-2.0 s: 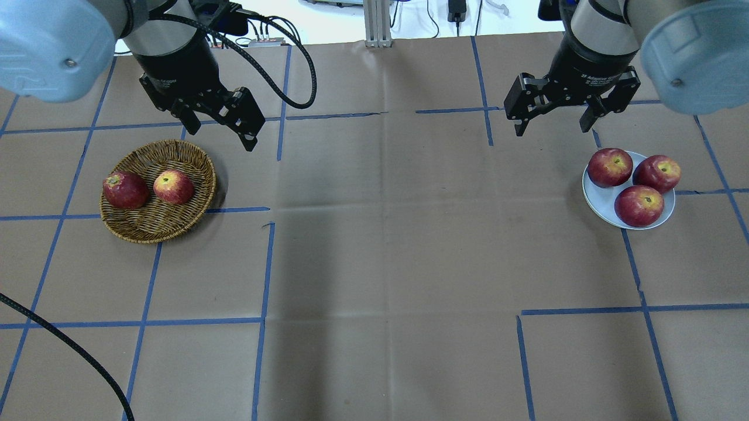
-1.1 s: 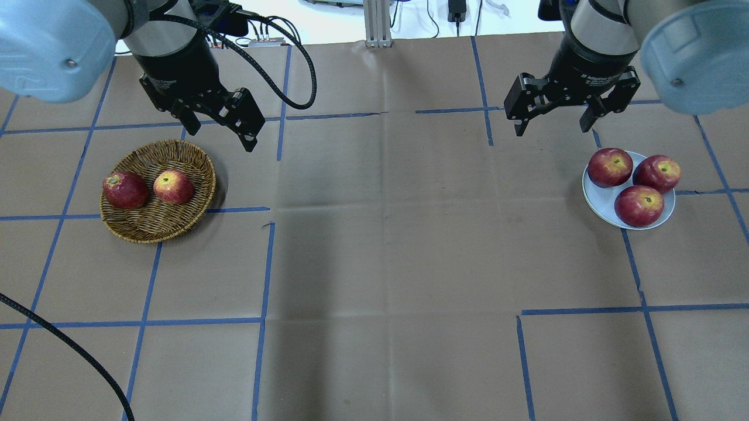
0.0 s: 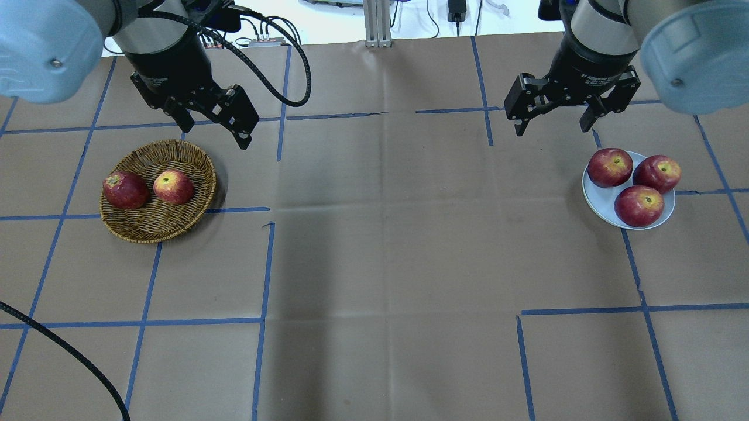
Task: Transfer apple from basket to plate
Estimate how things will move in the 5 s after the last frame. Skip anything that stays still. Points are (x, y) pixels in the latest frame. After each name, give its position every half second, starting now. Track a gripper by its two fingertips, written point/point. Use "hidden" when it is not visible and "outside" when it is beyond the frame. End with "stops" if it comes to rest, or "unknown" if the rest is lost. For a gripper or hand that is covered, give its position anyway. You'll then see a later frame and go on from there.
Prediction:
red-yellow apple: (173, 187) (173, 187) (173, 187) (173, 187) (173, 187) (173, 185) (171, 181) (183, 163) (243, 151) (318, 170) (368, 183)
robot's left gripper: (193, 129)/(245, 144) (188, 125)/(238, 138) (166, 139)/(204, 153) (152, 169)/(187, 181) (159, 165)/(189, 182) (159, 179)/(188, 195) (164, 188)/(186, 199) (170, 165)/(187, 175) (235, 150)/(254, 160) (316, 172)/(335, 182) (360, 182)/(379, 192)

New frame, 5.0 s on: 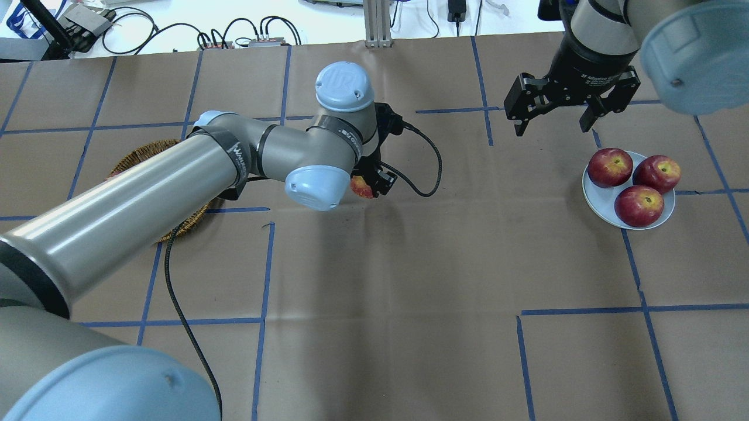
red-yellow apple: (366, 182) (382, 191) (383, 193) (383, 191) stops
robot's left gripper: (357, 182)/(376, 192) (373, 190)/(391, 200) (369, 185)/(395, 198) (329, 149)/(369, 164) (211, 124)/(263, 133) (181, 133)/(234, 139) stops
robot's right gripper: (520, 130)/(580, 127) (520, 130)/(580, 127) (520, 130)/(580, 127) (520, 130)/(580, 127) (520, 121)/(580, 118) (475, 101)/(533, 100) (391, 119)/(442, 119) (355, 145)/(399, 144) (361, 174)/(401, 172) (365, 189)/(404, 188) (371, 190)/(400, 188)

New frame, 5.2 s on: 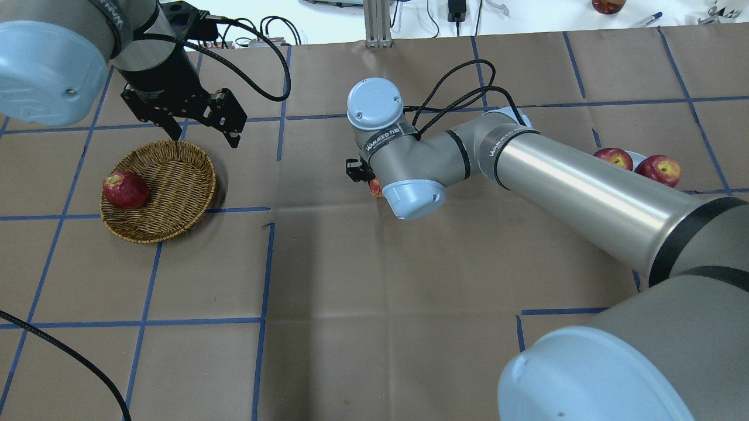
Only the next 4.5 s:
red-yellow apple: (385, 182) (473, 163) (561, 143) (650, 124) (657, 135) (653, 151) (649, 166) stops
robot's right gripper: (374, 182)/(399, 181) (399, 144)/(426, 145) (514, 109)/(543, 108) (637, 120)/(666, 117) (652, 146)/(679, 143) (641, 163)/(667, 161) (635, 168)/(667, 165) (634, 149)/(679, 144) (621, 108)/(671, 101) (553, 110)/(610, 107)

